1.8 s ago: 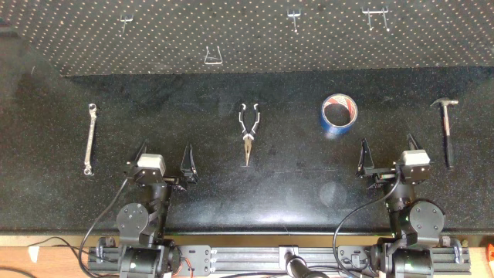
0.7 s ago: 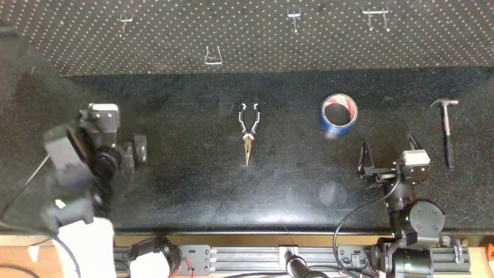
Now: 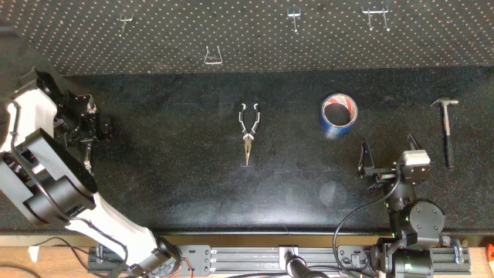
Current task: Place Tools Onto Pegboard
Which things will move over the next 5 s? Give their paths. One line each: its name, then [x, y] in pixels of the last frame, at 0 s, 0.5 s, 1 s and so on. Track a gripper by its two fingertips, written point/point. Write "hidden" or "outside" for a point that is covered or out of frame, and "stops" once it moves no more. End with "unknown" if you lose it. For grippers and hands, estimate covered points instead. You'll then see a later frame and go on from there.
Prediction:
silver wrench: [90, 139] [102, 117] [113, 95] [125, 73] [122, 74] [122, 73] [130, 59] [137, 46] stops
left gripper: [80, 133]/[105, 133] [94, 114]/[113, 114] [108, 96]/[121, 96] [122, 77]/[129, 77] [119, 79]/[126, 79] [119, 77]/[126, 77] [169, 97]/[188, 97] [219, 117]/[249, 117] [232, 119]/[262, 119] [234, 120]/[264, 120] [236, 120]/[262, 120]

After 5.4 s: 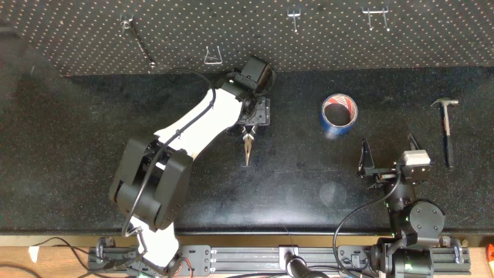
black and white pliers: [249, 133] [249, 133] [205, 145] hidden hidden hidden [210, 56] stops
left gripper: [238, 120]/[260, 120] [241, 120]/[257, 120] [194, 130]/[212, 129] [201, 53]/[217, 52] [200, 53]/[218, 52] [193, 51]/[220, 51] [185, 50]/[222, 50] [136, 111]/[178, 105] [134, 139]/[177, 134] [137, 142]/[179, 139] [137, 143]/[180, 139]
right gripper: [364, 138]/[409, 134] [364, 138]/[409, 134] [364, 138]/[409, 134] [364, 138]/[409, 134] [364, 138]/[409, 134] [364, 138]/[409, 134] [364, 138]/[409, 134] [364, 138]/[409, 134] [364, 138]/[409, 134] [362, 133]/[406, 131] [358, 126]/[401, 129]

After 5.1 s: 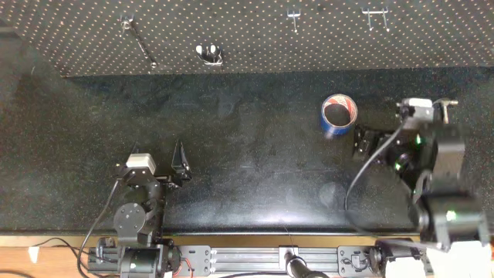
blue tape roll: [339, 114] [339, 114] [339, 114] [320, 77] [304, 43] [297, 27] stops
right gripper: [357, 125]/[401, 128] [322, 115]/[359, 115] [319, 118]/[328, 116] [300, 84]/[309, 82] [284, 53]/[292, 50] [276, 38]/[285, 35] [272, 43]/[287, 39] [345, 136]/[377, 130] [395, 139]/[422, 135] [437, 141]/[457, 139] [445, 137]/[452, 137]

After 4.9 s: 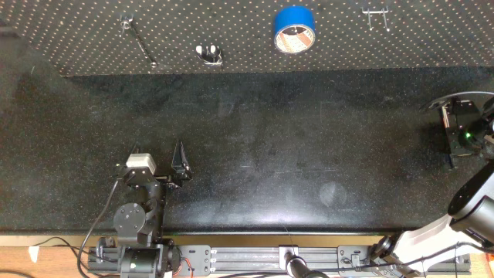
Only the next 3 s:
small claw hammer: [447, 132] [417, 85] [390, 57] [382, 47] [377, 39] [374, 34] [374, 34]
right gripper: [445, 141]/[452, 141] [416, 103]/[424, 101] [390, 76]/[398, 74] [376, 78]/[392, 72] [362, 88]/[392, 76] [353, 104]/[393, 90] [352, 131]/[398, 120]

